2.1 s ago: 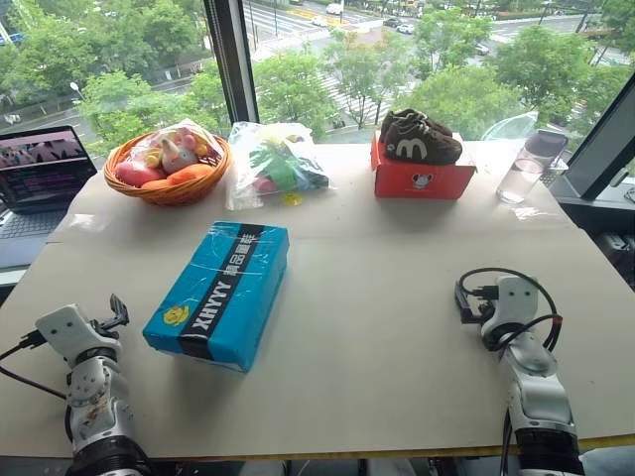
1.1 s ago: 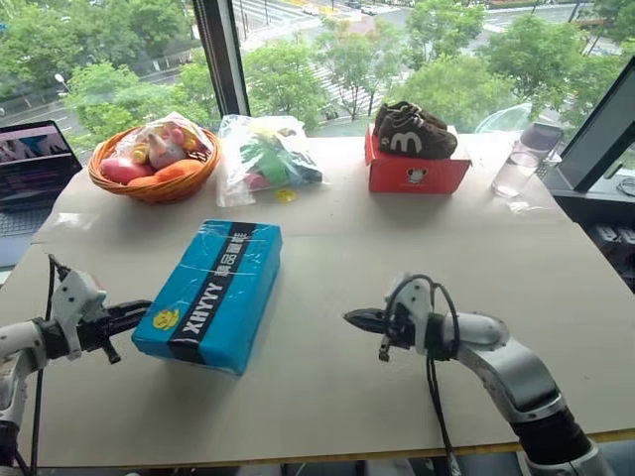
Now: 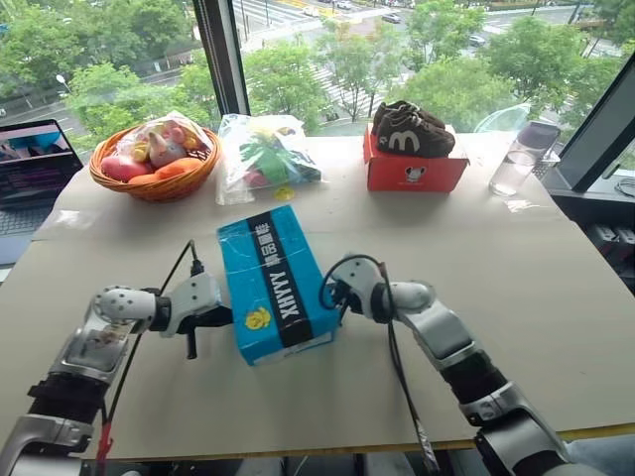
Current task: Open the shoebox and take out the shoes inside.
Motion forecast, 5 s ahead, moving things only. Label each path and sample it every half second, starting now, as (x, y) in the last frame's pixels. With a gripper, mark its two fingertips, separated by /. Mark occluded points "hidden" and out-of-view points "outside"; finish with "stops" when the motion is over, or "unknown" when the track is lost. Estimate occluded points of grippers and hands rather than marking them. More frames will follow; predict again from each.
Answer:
blue shoebox: (278, 285) (313, 282) (314, 282) (321, 281) (309, 280) (281, 279) (238, 281) (234, 288) (227, 289) stops
white shoe: hidden hidden hidden hidden hidden hidden (305, 284) (294, 285) (286, 286) stops
white shoe: hidden hidden hidden hidden hidden hidden (271, 278) (258, 280) (251, 282) stops
left gripper: (241, 314)/(241, 318) (270, 304)/(270, 308) (251, 307)/(251, 310) (244, 325)/(244, 329) (245, 325)/(246, 329) (239, 322)/(240, 326) (214, 324)/(215, 328) (176, 272)/(178, 277) (141, 291)/(142, 296) (139, 304)/(140, 308) (141, 304)/(142, 308)
right gripper: (323, 297)/(324, 293) (357, 298)/(357, 294) (357, 301)/(358, 297) (358, 296)/(358, 292) (349, 286)/(349, 282) (290, 265)/(291, 261) (160, 230)/(162, 226) (265, 205)/(267, 201) (291, 244)/(296, 228) (264, 283)/(278, 245) (271, 294)/(281, 265)

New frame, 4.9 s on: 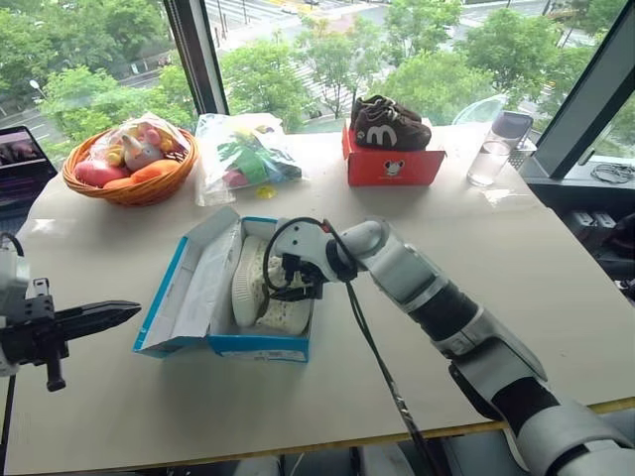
blue shoebox: (227, 289) (227, 289) (227, 289) (230, 286) (237, 283) (243, 280) (274, 284) (280, 285) (280, 285) (271, 285) (280, 285)
white shoe: (286, 286) (286, 286) (284, 286) (278, 273) (263, 238) (266, 195) (331, 149) (399, 170) (420, 214) (432, 248) (438, 250)
white shoe: (251, 282) (251, 282) (251, 282) (252, 279) (253, 274) (259, 264) (298, 277) (306, 280) (306, 280) (298, 280) (306, 280)
left gripper: (140, 304)/(141, 308) (143, 301)/(144, 305) (146, 298)/(147, 302) (147, 296)/(148, 300) (150, 296)/(151, 300) (152, 296)/(153, 299) (155, 295)/(156, 299) (159, 295)/(160, 299) (163, 294)/(164, 298) (166, 293)/(167, 297) (172, 296)/(173, 299)
right gripper: (270, 296)/(281, 264) (276, 286)/(281, 271) (275, 283)/(278, 275) (271, 265)/(273, 260) (262, 219)/(265, 214) (272, 182)/(275, 178) (338, 133)/(342, 127) (411, 165)/(422, 154) (440, 223)/(461, 204) (435, 238)/(466, 212) (289, 287)/(303, 247)

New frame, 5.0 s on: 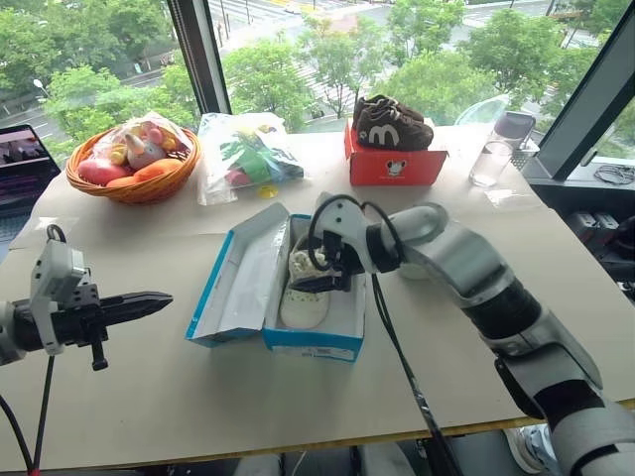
blue shoebox: (280, 285) (280, 285) (272, 280) (264, 276) (264, 275) (267, 275) (269, 275) stops
white shoe: (306, 280) (302, 280) (294, 271) (286, 261) (315, 236) (399, 195) (484, 181) (488, 265) (486, 283) (486, 283) (503, 292)
left gripper: (172, 296)/(173, 299) (170, 300)/(171, 304) (170, 299)/(171, 303) (170, 297)/(171, 301) (172, 293)/(173, 297) (175, 286)/(176, 290) (178, 279)/(179, 283) (184, 279)/(185, 283) stops
right gripper: (289, 287)/(303, 247) (296, 283)/(304, 254) (294, 267)/(300, 248) (292, 250)/(296, 241) (326, 221)/(330, 216) (412, 184)/(417, 179) (500, 174)/(506, 169) (495, 264)/(500, 260) (492, 279)/(497, 274) (480, 281)/(504, 255) (524, 283)/(555, 254)

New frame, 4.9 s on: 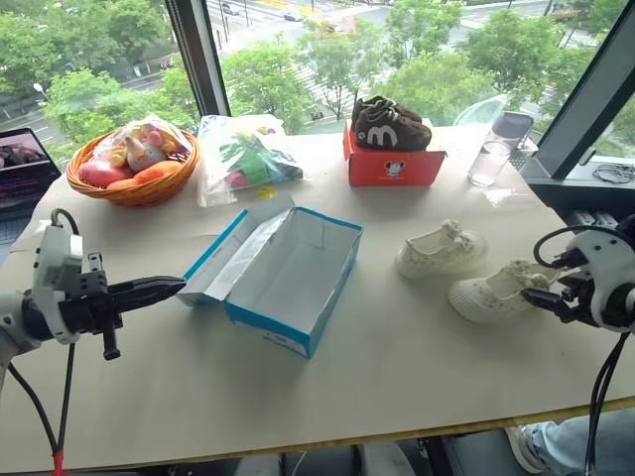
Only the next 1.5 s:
left gripper: (185, 280)/(186, 284) (184, 278)/(185, 283) (168, 253)/(170, 256) (89, 272)/(94, 271)
right gripper: (521, 293)/(551, 264) (537, 244)/(573, 216) (481, 217)/(520, 211) (470, 254)/(514, 248)

